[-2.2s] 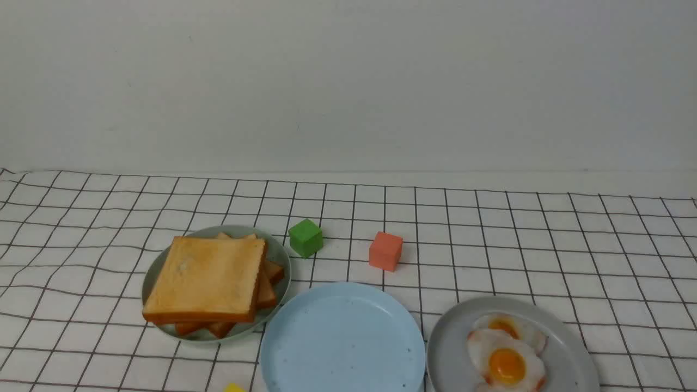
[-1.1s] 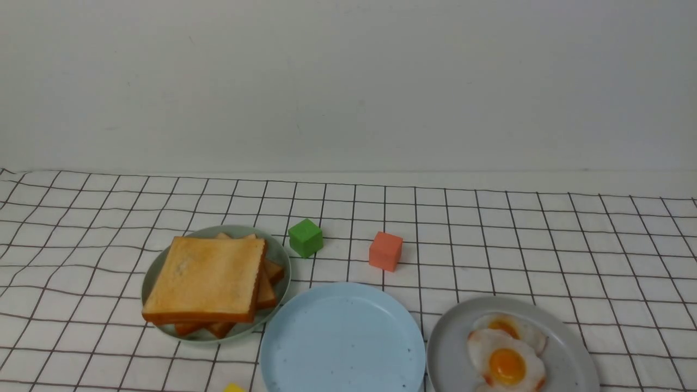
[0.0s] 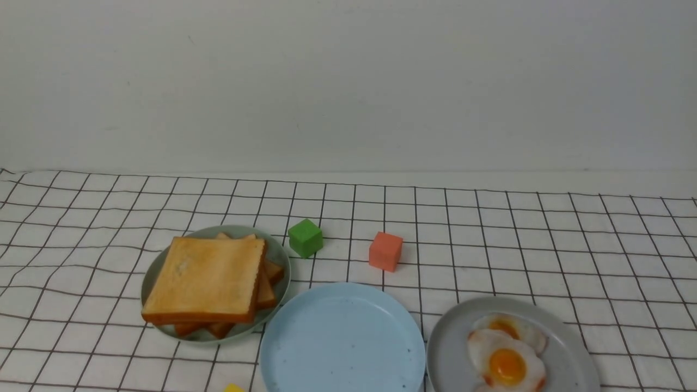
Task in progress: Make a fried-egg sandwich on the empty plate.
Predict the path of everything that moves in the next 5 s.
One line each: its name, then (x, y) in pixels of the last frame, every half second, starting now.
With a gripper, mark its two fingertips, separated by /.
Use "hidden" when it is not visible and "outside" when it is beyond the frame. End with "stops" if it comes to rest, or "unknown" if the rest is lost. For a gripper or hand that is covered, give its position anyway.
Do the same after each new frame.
toast slice: (206, 280) (206, 280) (206, 280) (206, 280) (206, 280) (206, 280) (219, 283) (276, 296) (332, 308) (348, 326) (347, 332)
robot's left gripper: outside outside (70, 255)/(96, 241) (127, 274)/(147, 262) (142, 259)/(166, 254) (158, 273)/(178, 268) (173, 277)/(177, 275) (160, 229)/(163, 228) (287, 286)/(290, 285) (304, 311)/(324, 304) (279, 236)/(322, 240)
robot's right gripper: outside outside outside (669, 349)/(694, 341) (670, 338)/(694, 331) (670, 337)/(694, 330) (670, 338)/(694, 330) (671, 342)/(695, 335) (669, 319)/(693, 313) (680, 302)/outside (632, 320)/(679, 311)

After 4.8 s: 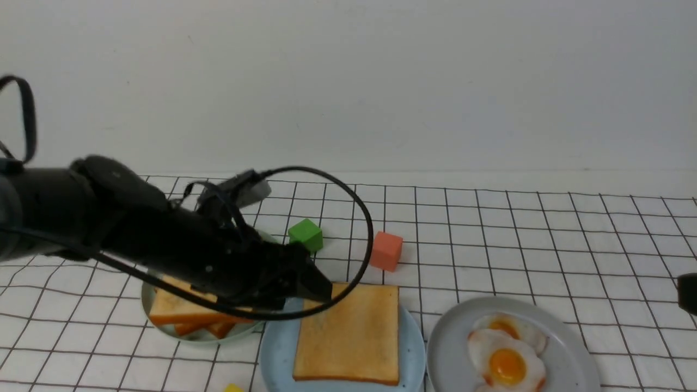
fried egg: (506, 362) (506, 362) (506, 362) (505, 361) (504, 360) (504, 317) (383, 312) (357, 313) stops
robot's left gripper: (288, 300)/(329, 293) (254, 266)/(280, 281) (256, 332)/(256, 332) (270, 322)/(270, 322) (264, 325)/(264, 325) (157, 346)/(157, 346) (39, 391)/(39, 391) outside (95, 279)/(96, 279) (151, 302)/(151, 301) (137, 276)/(149, 269)
robot's right gripper: (680, 294)/outside (556, 327)/(599, 326) (542, 336)/(574, 353) (526, 359)/(554, 381) (531, 367)/(538, 373) (533, 311)/(538, 315) (406, 295)/(411, 298) (368, 288)/(388, 298) (456, 263)/(497, 254) (634, 278)/(634, 278) (620, 364)/(620, 364)

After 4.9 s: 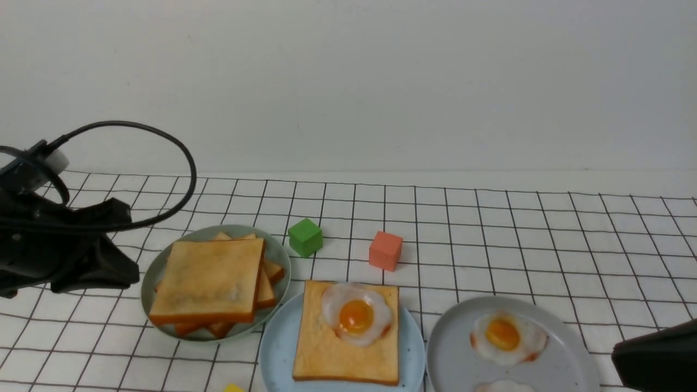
toast slice: (209, 282) (209, 282) (225, 284) (303, 292) (350, 300) (350, 307) (351, 313) stops
robot's left gripper: (133, 276)/(138, 272) (147, 297)/(178, 281) (170, 299)/(176, 296) (251, 267)/(255, 264) (316, 325)/(321, 323) (274, 329)/(314, 318) (171, 300)/(175, 300) outside outside outside outside
robot's right gripper: (622, 365)/(622, 364) (613, 366)/(614, 365) (614, 367)/(615, 364) (614, 367)/(616, 361) (616, 361)/(619, 352) (629, 374)/(634, 361) outside (695, 386)/outside (694, 387)/outside outside outside

